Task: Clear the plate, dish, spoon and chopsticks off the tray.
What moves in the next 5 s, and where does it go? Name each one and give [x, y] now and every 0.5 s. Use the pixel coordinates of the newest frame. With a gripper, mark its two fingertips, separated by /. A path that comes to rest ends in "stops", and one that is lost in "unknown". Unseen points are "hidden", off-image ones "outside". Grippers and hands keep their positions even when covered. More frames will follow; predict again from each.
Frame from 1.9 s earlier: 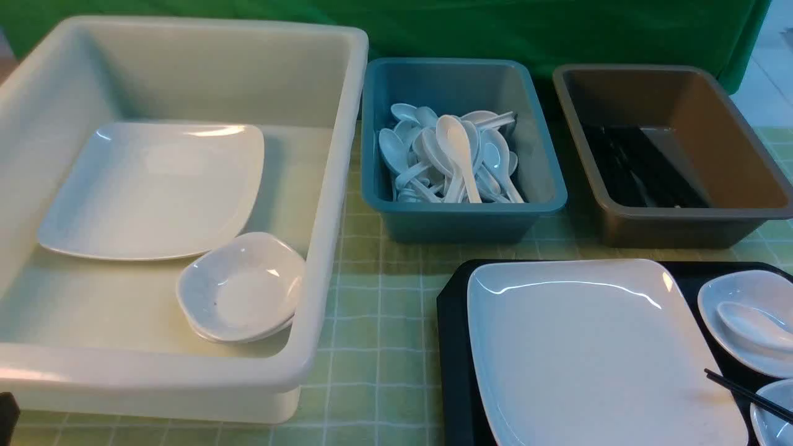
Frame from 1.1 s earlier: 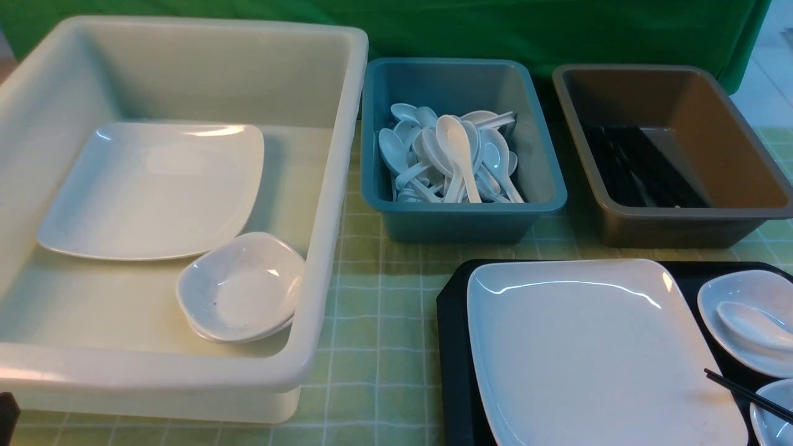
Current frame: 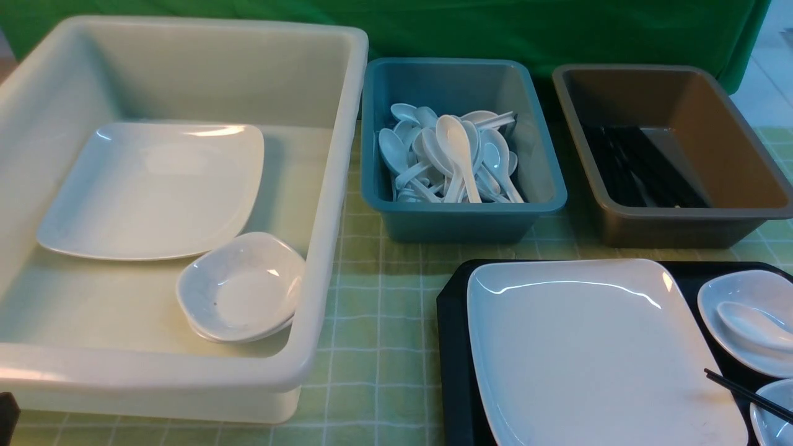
white soup spoon: [757, 327] [757, 327] [757, 327] [757, 327] [757, 327] [757, 327] [757, 327] [717, 233] [667, 115] [532, 37] [476, 108]
robot's right gripper: outside outside outside outside outside outside outside outside outside [583, 143]/[592, 138] [508, 128]/[547, 124]

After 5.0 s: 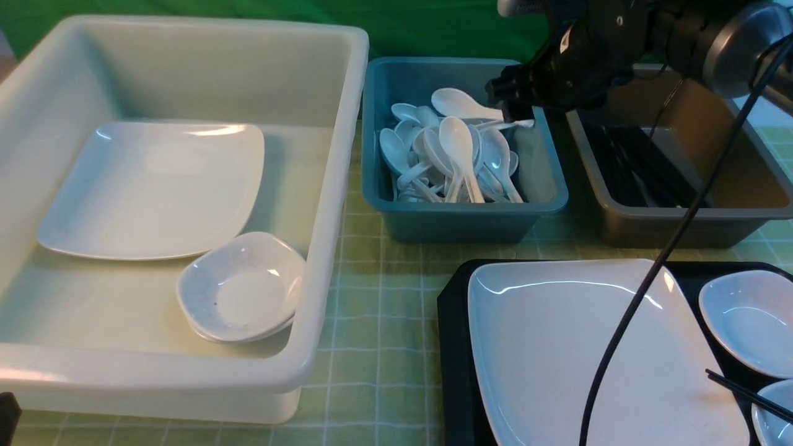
black chopsticks: [753, 396] [753, 396] [753, 396] [753, 396] [753, 396] [771, 333] [769, 75] [685, 109] [655, 156] [649, 166] [649, 166]
robot's right gripper: [508, 128]/[547, 124] [687, 36]/[688, 35] outside outside outside outside outside [668, 108]/[676, 106] [682, 145]/[707, 139] outside outside

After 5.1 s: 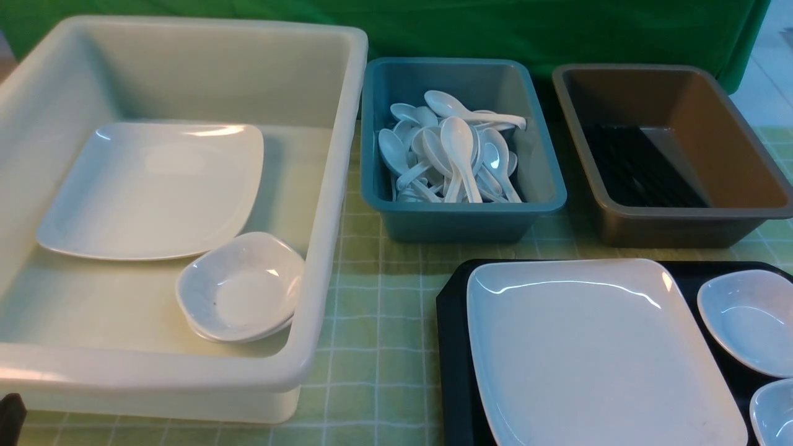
small white dish: [755, 322] [755, 322] [755, 322] [755, 322] [755, 322] [763, 305] [663, 218] [250, 158] [225, 249] [246, 276] [251, 280]
robot's right gripper: outside outside outside outside [747, 379]/[769, 363] [756, 375]/[767, 364] [744, 240]/[747, 237] [267, 246]/[268, 241] [236, 281]/[235, 278] [252, 310]/[242, 278] [263, 238]/[256, 196]

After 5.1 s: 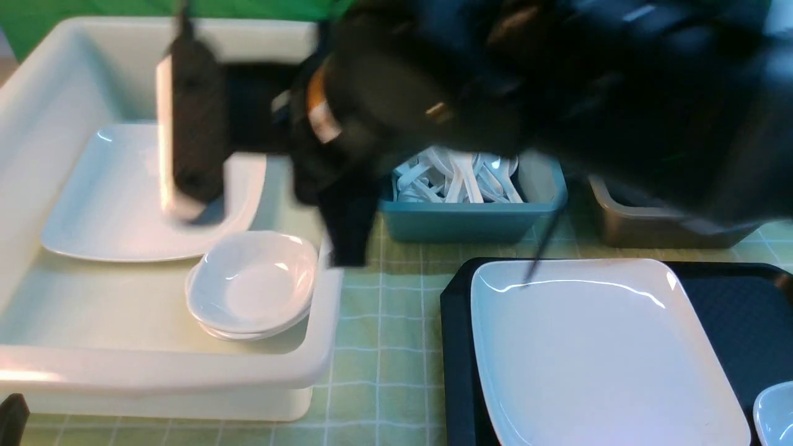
small white dish: [778, 419] [778, 419] [778, 419] [778, 419] hidden [403, 140] [245, 250] [245, 266] [245, 274] stops
robot's left gripper: outside/[3, 397] outside/[3, 397] outside/[3, 397] outside/[3, 397] outside/[3, 397] outside/[3, 397] outside/[3, 397] outside/[3, 397] outside/[3, 397] [17, 387]/[25, 371] outside
robot's right gripper: [304, 206]/[304, 168] [746, 188]/[748, 186] outside outside outside [451, 207]/[452, 203] [270, 260]/[270, 257] [265, 304]/[262, 277] [309, 234]/[309, 202] [625, 13]/[626, 11] outside

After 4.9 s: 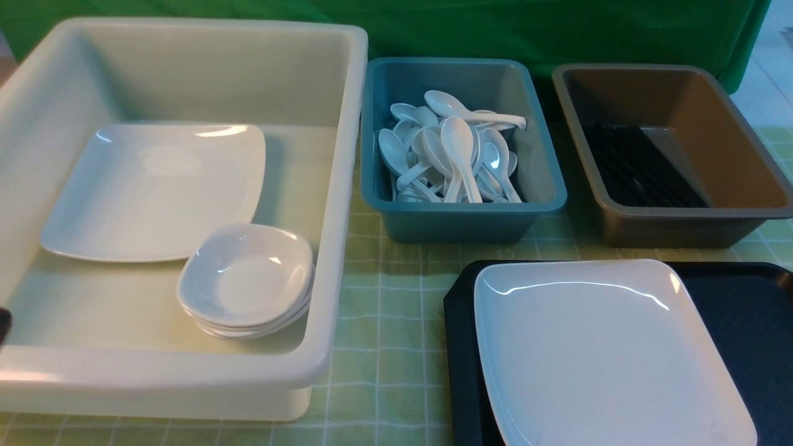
large white square plate: [606, 363] [606, 363] [606, 363] [606, 363] [613, 361] [629, 355] [646, 348] [566, 301] [340, 191] [114, 82] [111, 121]
robot's left gripper: outside [163, 139]/[163, 139] [487, 425]/[495, 426] [510, 436]/[556, 428] [525, 422]/[568, 408] [531, 393]/[570, 381] [549, 392]/[554, 390] [583, 296]/[588, 295] [241, 86]/[244, 84] outside outside

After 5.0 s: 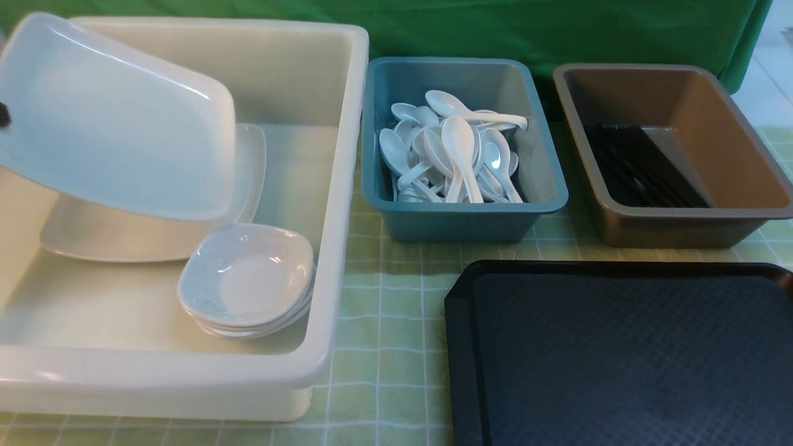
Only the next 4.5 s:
large white square plate: [111, 121] [125, 136] [143, 165] [157, 188] stops
robot's left gripper: outside [21, 122]/[24, 121] [11, 125]/[31, 115] outside outside outside outside outside outside outside
robot's right gripper: outside outside outside outside outside [730, 382]/[733, 376] [727, 389]/[733, 378] outside outside outside

